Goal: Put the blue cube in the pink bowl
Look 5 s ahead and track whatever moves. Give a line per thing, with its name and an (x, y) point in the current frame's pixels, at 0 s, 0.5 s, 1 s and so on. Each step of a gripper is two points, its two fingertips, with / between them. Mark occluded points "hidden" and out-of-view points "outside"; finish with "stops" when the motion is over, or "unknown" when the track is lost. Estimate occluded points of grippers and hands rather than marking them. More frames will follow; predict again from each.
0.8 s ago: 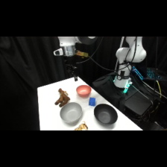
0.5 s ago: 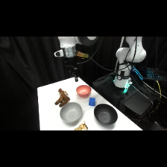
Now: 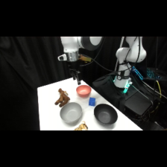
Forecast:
gripper: (75, 79)/(79, 84) (79, 83)/(83, 89) (85, 87)/(88, 93) (89, 90)/(92, 96) (92, 93)/(93, 99) (94, 96)/(94, 103) (92, 95)/(91, 102) (91, 96)/(90, 103) (91, 98)/(91, 105) (92, 99)/(91, 105) (92, 101)/(92, 104)

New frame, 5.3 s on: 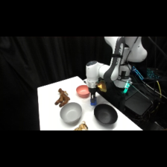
blue cube: (93, 101) (93, 95) (92, 88) (90, 82) (86, 79) (81, 76) (81, 78) (81, 84) (82, 88) (83, 91) (83, 91)
gripper: (93, 99)/(93, 103) (93, 94)/(93, 97) (92, 87)/(92, 90) (90, 81)/(90, 84) (85, 78)/(85, 80) (81, 75)/(81, 77) (81, 77)/(80, 79) (81, 83)/(80, 85) (82, 87)/(82, 89) (82, 86)/(81, 90) (82, 82)/(81, 87)

